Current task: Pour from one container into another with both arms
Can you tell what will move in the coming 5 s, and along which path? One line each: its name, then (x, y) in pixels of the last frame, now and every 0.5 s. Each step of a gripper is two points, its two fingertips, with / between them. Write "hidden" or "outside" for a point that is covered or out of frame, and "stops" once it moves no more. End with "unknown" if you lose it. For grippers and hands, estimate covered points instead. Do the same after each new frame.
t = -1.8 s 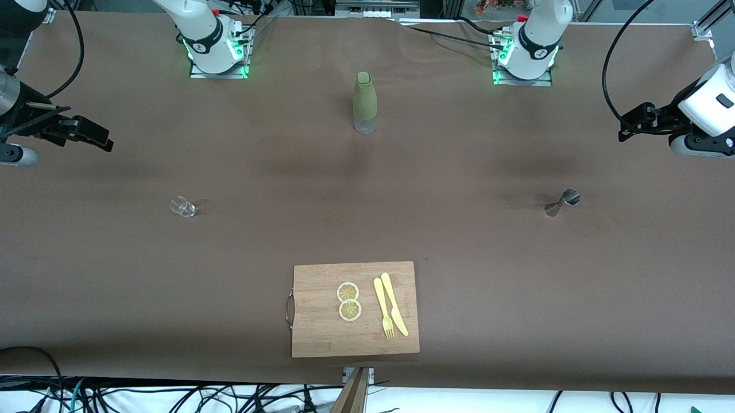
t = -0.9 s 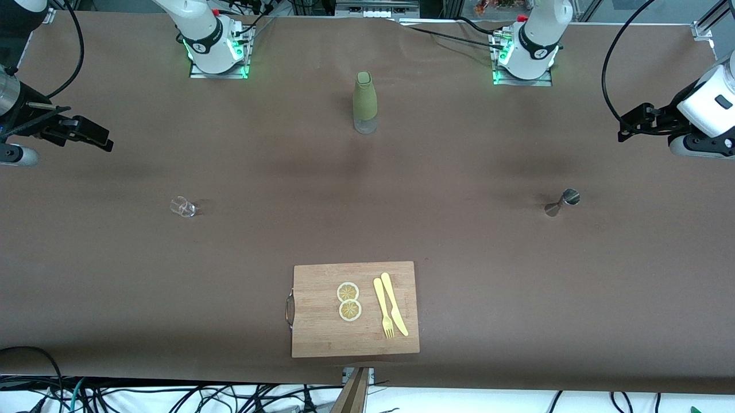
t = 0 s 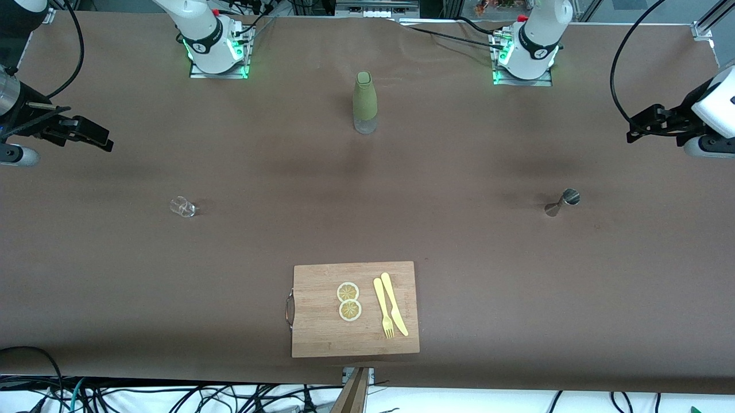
robot's left gripper: (629, 138)/(675, 141) (634, 139)/(680, 141) (624, 142)/(670, 148) (642, 139)/(684, 152) (658, 134)/(690, 160) (660, 144)/(680, 176) (644, 167)/(652, 200) (638, 173)/(644, 208) (613, 184)/(619, 216) (600, 189)/(607, 220) (587, 191)/(592, 221)
robot's right gripper: (65, 142)/(109, 148) (65, 142)/(109, 148) (65, 142)/(109, 148) (65, 142)/(109, 148) (74, 148)/(116, 152) (85, 161)/(127, 154) (87, 173)/(124, 153) (104, 187)/(129, 160) (126, 206)/(134, 174) (143, 221)/(147, 188) (157, 227)/(162, 197)

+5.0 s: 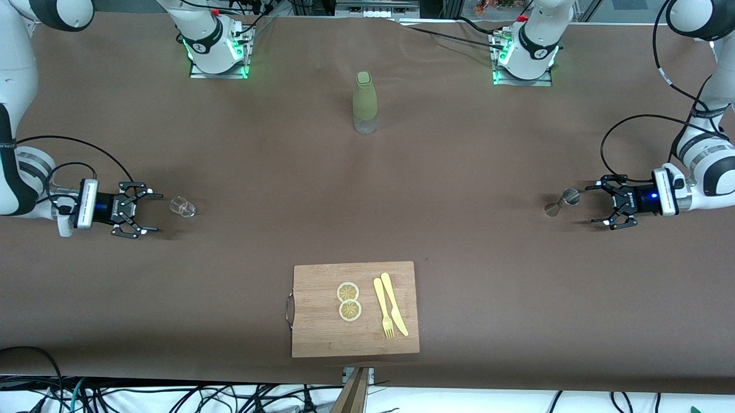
small clear glass: (183, 206) (183, 206) (183, 206) (183, 207) (183, 211) (185, 215) (188, 218) (202, 220) (216, 223) (250, 221) (287, 216)
metal jigger: (562, 203) (562, 203) (562, 203) (562, 203) (562, 202) (562, 202) (562, 203) (547, 208) (531, 213) (494, 216) (450, 215)
robot's left gripper: (586, 191)/(592, 221) (575, 193)/(580, 223) (565, 194)/(570, 224) (555, 192)/(560, 221) (546, 194)/(551, 220) (544, 204)/(545, 211) (544, 206)/(545, 209) (543, 208)/(543, 211) (516, 215)/(516, 218) (477, 221)/(478, 224) (427, 221)/(428, 224)
robot's right gripper: (158, 227)/(162, 197) (168, 226)/(171, 197) (178, 227)/(180, 197) (185, 226)/(187, 198) (188, 222)/(189, 203) (190, 221)/(191, 205) (194, 225)/(195, 210) (199, 229)/(199, 213) (222, 232)/(221, 215) (254, 232)/(252, 214) (290, 227)/(290, 209)

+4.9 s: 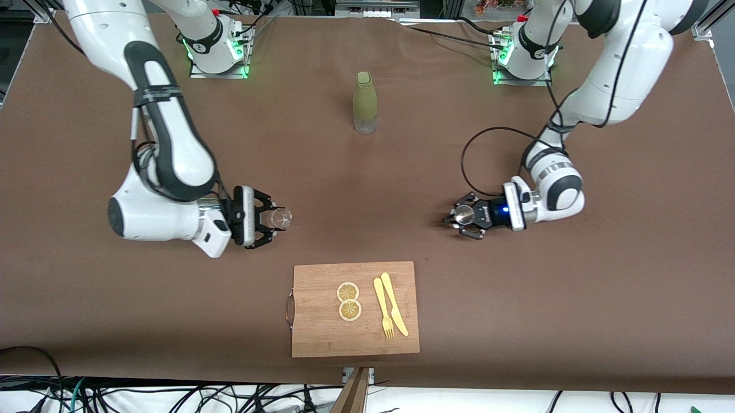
small clear glass: (280, 218) (308, 211) (332, 204) (350, 198) (363, 194) stops
metal jigger: (459, 217) (422, 211) (397, 207) (384, 203) (373, 201) (370, 201) stops
robot's left gripper: (440, 222)/(440, 225) (400, 218)/(400, 221) (375, 211)/(376, 214) (365, 208)/(366, 211) (356, 206)/(357, 209) (351, 207)/(352, 210) stops
robot's right gripper: (283, 228)/(282, 211) (307, 222)/(308, 205) (326, 213)/(328, 196) (339, 204)/(341, 187) (344, 201)/(347, 184) stops

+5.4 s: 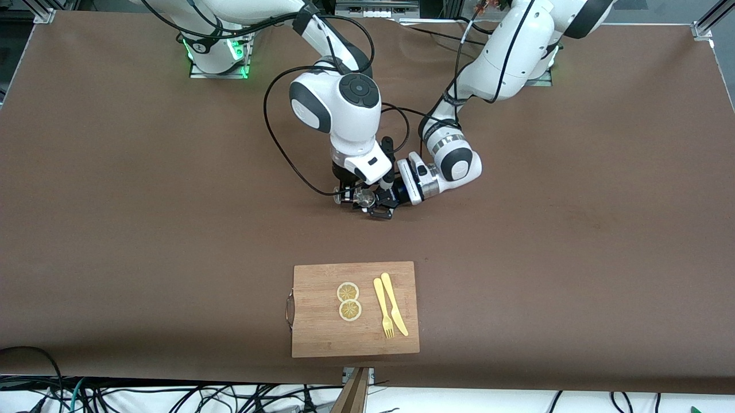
small clear glass: (357, 194) (360, 198) (357, 205) (333, 217) (307, 226) (276, 225) (247, 219) (224, 213) (208, 210) stops
metal jigger: (366, 201) (368, 203) (372, 208) (387, 220) (421, 231) (461, 229) (503, 222) (545, 211) (571, 204) (576, 205) (581, 205)
robot's left gripper: (349, 208)/(350, 211) (350, 209)/(351, 212) (354, 215)/(355, 217) (369, 230)/(370, 233) (404, 244)/(406, 247) (441, 241)/(442, 244) (484, 232)/(486, 235) (524, 219)/(525, 222) (551, 211)/(552, 214) (564, 204)/(565, 207) (567, 208)/(568, 211)
robot's right gripper: (344, 207)/(344, 191) (345, 208)/(347, 193) (342, 214)/(347, 197) (327, 227)/(333, 209) (306, 235)/(312, 217) (279, 234)/(284, 215) (250, 228)/(252, 210) (229, 223)/(230, 206) (215, 220)/(215, 204) (209, 218)/(209, 203) (205, 222)/(206, 199)

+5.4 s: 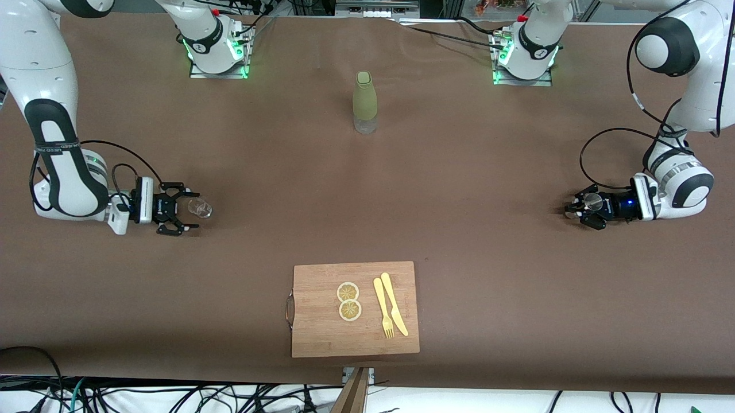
robot's left gripper: (565, 209)/(565, 212) (564, 208)/(565, 211) (562, 208)/(563, 211) (560, 208)/(560, 210) (560, 204)/(562, 213) (565, 194)/(571, 222) (579, 195)/(586, 223) (605, 187)/(612, 216) (646, 172)/(649, 206) (652, 167)/(650, 206) (628, 162)/(629, 201)
robot's right gripper: (196, 224)/(197, 196) (175, 227)/(175, 198) (154, 228)/(157, 195) (137, 221)/(148, 187) (129, 205)/(151, 175) (123, 185)/(156, 163) (121, 164)/(161, 154) (87, 154)/(131, 151) (56, 140)/(100, 145) (51, 154)/(95, 160) (51, 154)/(95, 159)

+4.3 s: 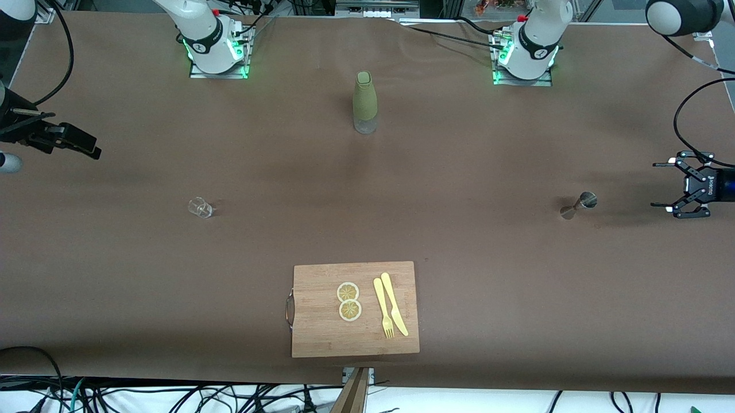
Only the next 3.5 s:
robot's left gripper: (653, 167)/(651, 204) (641, 164)/(640, 203) (606, 160)/(612, 197) (597, 161)/(618, 189) (593, 151)/(632, 166) (613, 136)/(660, 145) (617, 125)/(667, 130) (639, 128)/(688, 128)

